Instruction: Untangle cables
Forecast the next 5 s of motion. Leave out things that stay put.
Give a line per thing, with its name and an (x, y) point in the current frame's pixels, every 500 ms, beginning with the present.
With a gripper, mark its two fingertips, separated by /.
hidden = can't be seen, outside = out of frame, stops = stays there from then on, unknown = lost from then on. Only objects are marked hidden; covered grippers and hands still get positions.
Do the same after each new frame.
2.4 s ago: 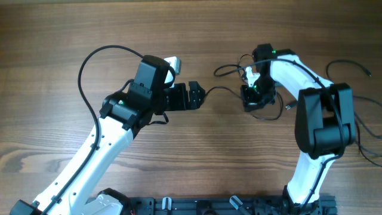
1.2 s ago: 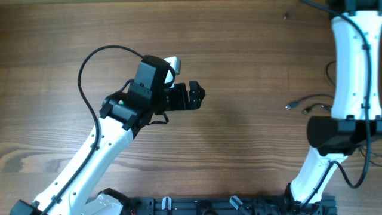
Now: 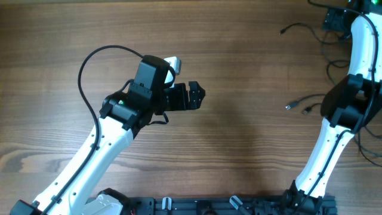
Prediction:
robot's left gripper: (176, 95)/(204, 93) (176, 95)/(204, 93) (176, 95)/(204, 93) (176, 95)/(204, 93) (174, 94)/(201, 103) (139, 78)/(169, 90) (118, 100)/(150, 111) (113, 112)/(143, 116) (109, 113)/(139, 114) stops
robot's right gripper: (330, 24)/(360, 29) outside (338, 23)/(378, 32) stops

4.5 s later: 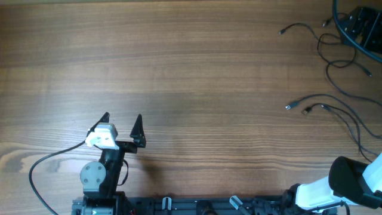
robot's right gripper: (338, 23)/(377, 32) (338, 23)/(377, 32) (338, 23)/(377, 32) (335, 10)/(374, 20) (315, 12)/(357, 14) (294, 50)/(332, 47) (274, 81)/(310, 72) (270, 99)/(305, 90) (267, 108)/(299, 100) (268, 113)/(299, 107) (276, 110)/(309, 108)

